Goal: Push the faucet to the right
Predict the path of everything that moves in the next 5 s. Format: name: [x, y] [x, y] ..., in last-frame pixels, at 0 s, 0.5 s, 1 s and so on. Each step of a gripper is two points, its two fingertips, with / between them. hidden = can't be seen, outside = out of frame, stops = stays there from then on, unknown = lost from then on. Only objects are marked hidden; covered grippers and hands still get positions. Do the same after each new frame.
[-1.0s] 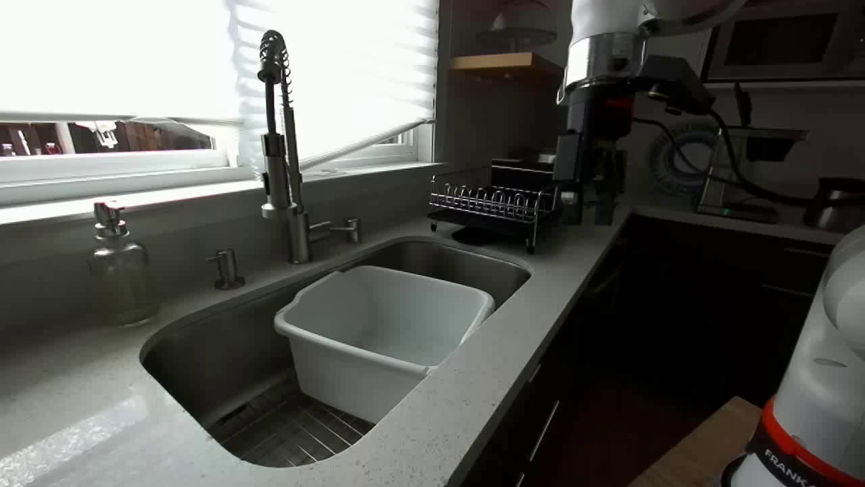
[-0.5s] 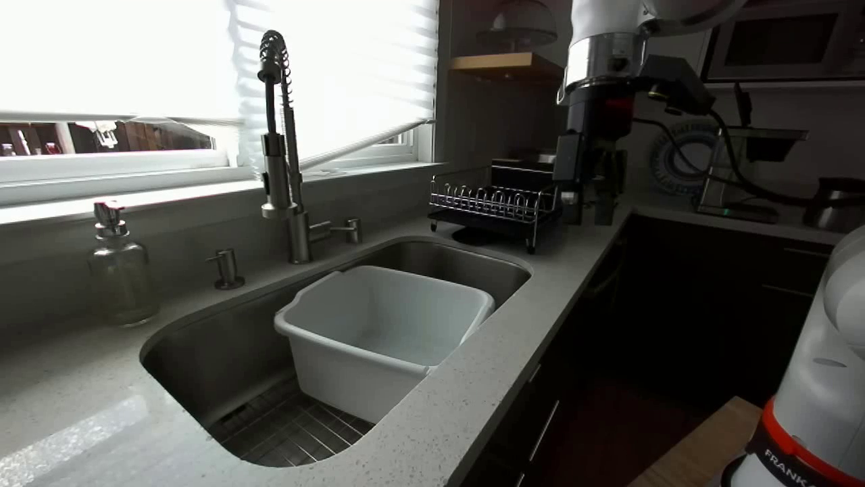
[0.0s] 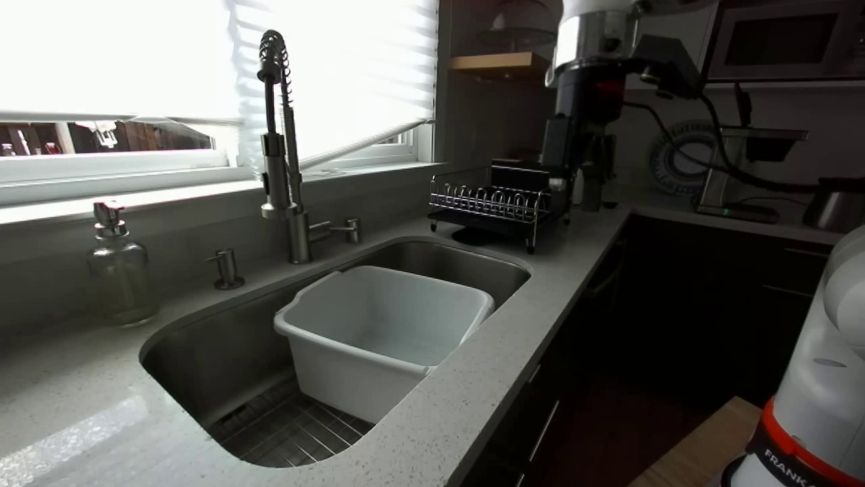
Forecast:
metal spring-neck faucet: [285, 149] [285, 149] [285, 149] [285, 149] [285, 149] [285, 149] [288, 149] [295, 149] [306, 150] [318, 150] [327, 151]
gripper: [587, 211]/[559, 213] [509, 134]/[453, 131] [387, 101]/[319, 88] [380, 98]/[312, 85] [356, 122]/[287, 121] [315, 151]/[252, 149] [308, 151]/[249, 152] [337, 138]/[283, 148] [348, 150]/[295, 159] [380, 163]/[330, 167] [428, 166]/[385, 166]

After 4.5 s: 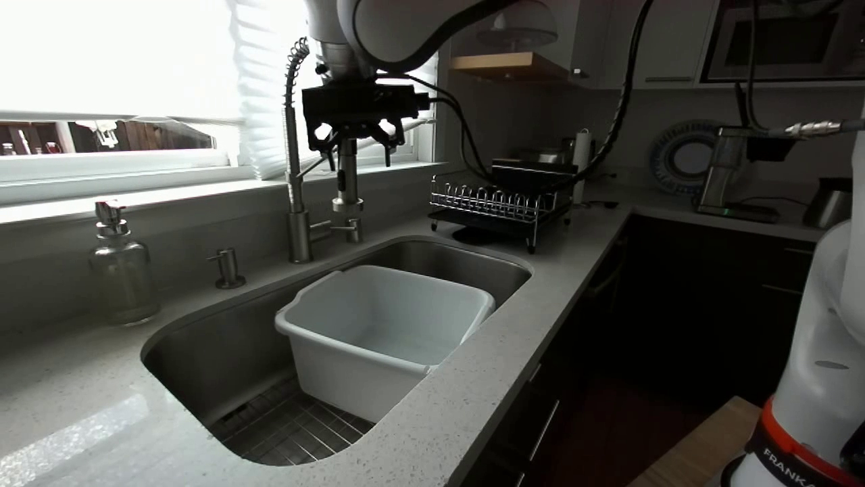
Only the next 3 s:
metal spring-neck faucet: [319, 150] [328, 151] [337, 153] stops
gripper: [384, 163]/[335, 167] [430, 166]/[387, 167] [459, 171]/[421, 168] [471, 187]/[432, 185] [452, 177]/[407, 174] [441, 155]/[391, 153] [455, 126]/[415, 132]

